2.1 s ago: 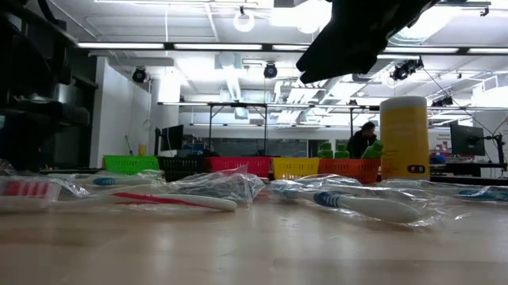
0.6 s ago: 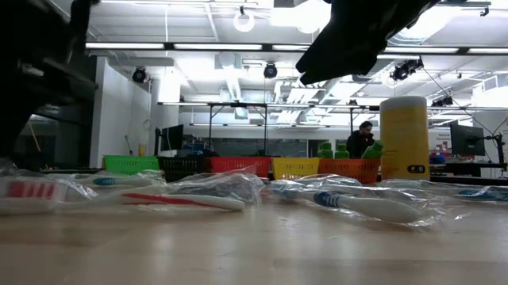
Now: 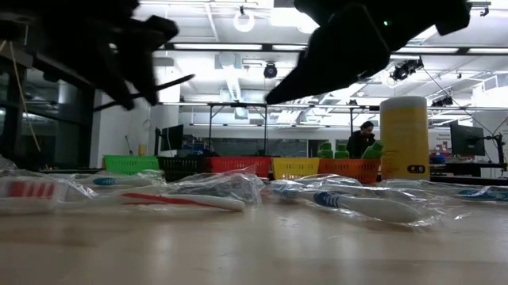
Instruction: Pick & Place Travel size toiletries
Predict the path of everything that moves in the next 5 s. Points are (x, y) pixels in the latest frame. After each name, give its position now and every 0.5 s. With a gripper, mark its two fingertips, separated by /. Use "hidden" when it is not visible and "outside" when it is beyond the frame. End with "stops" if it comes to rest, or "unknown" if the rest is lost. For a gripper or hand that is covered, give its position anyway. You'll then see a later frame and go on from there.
thin black comb: (144, 93) (195, 82) (208, 68) (221, 54) (234, 39) (233, 40) (260, 61) (287, 82) (294, 128) (294, 145) (292, 172)
robot's left gripper: (153, 105)/(134, 108) (205, 91)/(192, 95) (229, 68)/(218, 71) (247, 48)/(238, 51) (260, 28)/(252, 29) (260, 29)/(252, 29) (226, 54)/(215, 62) (167, 88)/(156, 96) (143, 114)/(132, 124) stops
robot's right gripper: (268, 101)/(268, 102) (237, 91)/(238, 89) (229, 46)/(228, 47) (229, 22)/(232, 23) outside/(229, 0) outside (234, 34)/(239, 33) (273, 73)/(280, 70) (283, 117)/(290, 117) (285, 136)/(291, 138) (285, 137)/(297, 140)

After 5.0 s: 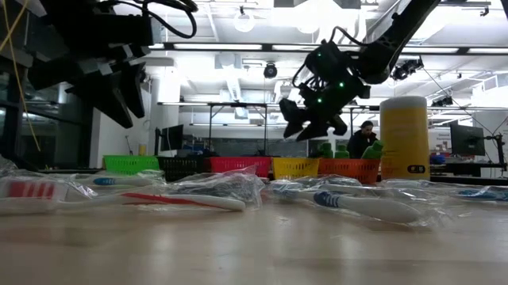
wrapped blue and white toothbrush: (454, 192) (454, 192) (454, 192) (454, 192) (454, 192) (454, 192) (454, 192) (443, 178) (369, 116) (294, 71) (241, 55)
robot's left gripper: (142, 116)/(132, 126) (141, 118)/(130, 127) (140, 118)/(131, 126) (133, 128)/(125, 139) (135, 131)/(129, 142) (138, 131)/(131, 141) (138, 132)/(132, 142) (137, 133)/(130, 143) (168, 118)/(165, 127) (212, 115)/(208, 114) (230, 94)/(226, 89)
robot's right gripper: (285, 137)/(297, 140) (286, 126)/(296, 129) (331, 140)/(335, 142) (409, 152)/(412, 154) (420, 148)/(424, 151) (437, 189)/(438, 185) (442, 199)/(443, 196) (453, 186)/(453, 186) (361, 98)/(361, 98) (276, 56)/(277, 56) (229, 37)/(229, 38)

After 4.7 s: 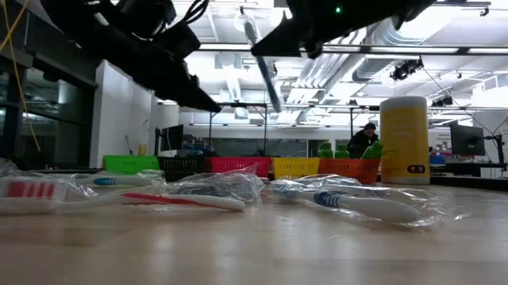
wrapped blue and white toothbrush: (263, 64) (226, 49) (225, 48) (226, 50) (233, 61) (241, 108) (244, 131) (244, 138) (241, 145) (239, 152) (240, 154)
robot's left gripper: (221, 110)/(217, 107) (230, 93)/(226, 86) (234, 84)/(231, 77) (233, 83)/(232, 82) (235, 97)/(235, 96) (240, 128)/(241, 129) (235, 151)/(236, 151) (228, 152)/(230, 153) (225, 154)/(227, 155) (221, 157)/(223, 157) (226, 151)/(228, 152)
robot's right gripper: (252, 50)/(252, 50) (222, 30)/(222, 30) (221, 29)/(222, 30) (222, 34)/(223, 35) (253, 26)/(267, 31) (286, 25)/(302, 29) (287, 24)/(302, 29) (287, 26)/(302, 32) stops

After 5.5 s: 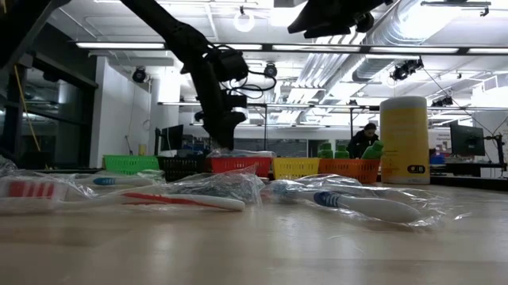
robot's left gripper: (224, 147)/(231, 150) (253, 140)/(258, 141) (247, 149)/(247, 149) (253, 147)/(253, 147) (238, 158)/(238, 158) (251, 140)/(251, 140) (251, 146)/(251, 146) (240, 161)/(240, 161) (235, 145)/(235, 145) (218, 154)/(222, 155) (218, 154)/(222, 156)
robot's right gripper: (289, 31)/(304, 37) (289, 34)/(303, 39) (291, 39)/(305, 43) (291, 42)/(305, 46) (290, 43)/(304, 47) (290, 43)/(304, 48) (290, 46)/(304, 50) (290, 46)/(304, 50) (290, 47)/(304, 50) (295, 56)/(308, 58) (296, 58)/(309, 59)

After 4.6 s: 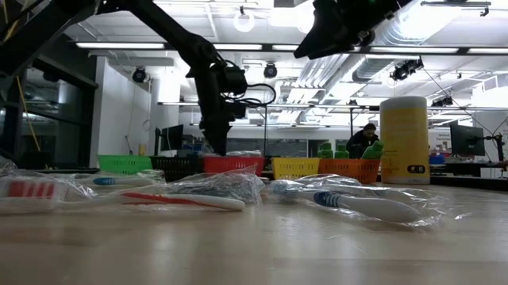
wrapped blue and white toothbrush: (233, 155) (233, 156) (233, 157) (231, 152) (228, 149) (223, 151) (218, 153) (214, 155) stops
robot's left gripper: (219, 155)/(223, 156) (218, 154)/(222, 156) (220, 160)/(222, 161) (219, 159)/(220, 159) (209, 153)/(209, 154) (210, 152)/(212, 154) (209, 124)/(212, 124) (203, 124)/(204, 123) (202, 117)/(201, 117) stops
robot's right gripper: (295, 57)/(309, 58) (296, 58)/(309, 59) (296, 58)/(309, 59) (296, 59)/(310, 61) (296, 59)/(310, 60) (296, 59)/(310, 61) (306, 76)/(320, 84) (344, 95)/(366, 114) (349, 147)/(381, 171) (327, 171)/(359, 196) (323, 169)/(355, 194)

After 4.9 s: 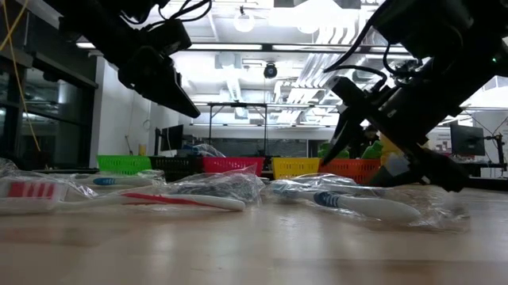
round black item in plastic wrap: (314, 186) (313, 186) (313, 185) (312, 181) (310, 166) (305, 131) (285, 77) (268, 68) (250, 60) (243, 58) (238, 57)
robot's left gripper: (199, 115)/(198, 115) (199, 115)/(198, 116) (199, 116)/(197, 116) (199, 116)/(197, 116) (199, 116)/(197, 116) (204, 113)/(204, 113) (219, 82)/(216, 74) (226, 72)/(222, 52) (224, 77)/(220, 58) (219, 95)/(217, 80) (224, 79)/(219, 62)
robot's right gripper: (324, 169)/(356, 195) (330, 177)/(352, 193) (337, 183)/(345, 189) (338, 182)/(338, 183) (331, 159)/(331, 159) (332, 122)/(332, 122) (314, 77)/(314, 77) (285, 51)/(285, 51) (274, 61)/(274, 61) (281, 66)/(281, 66) (276, 63)/(276, 63)

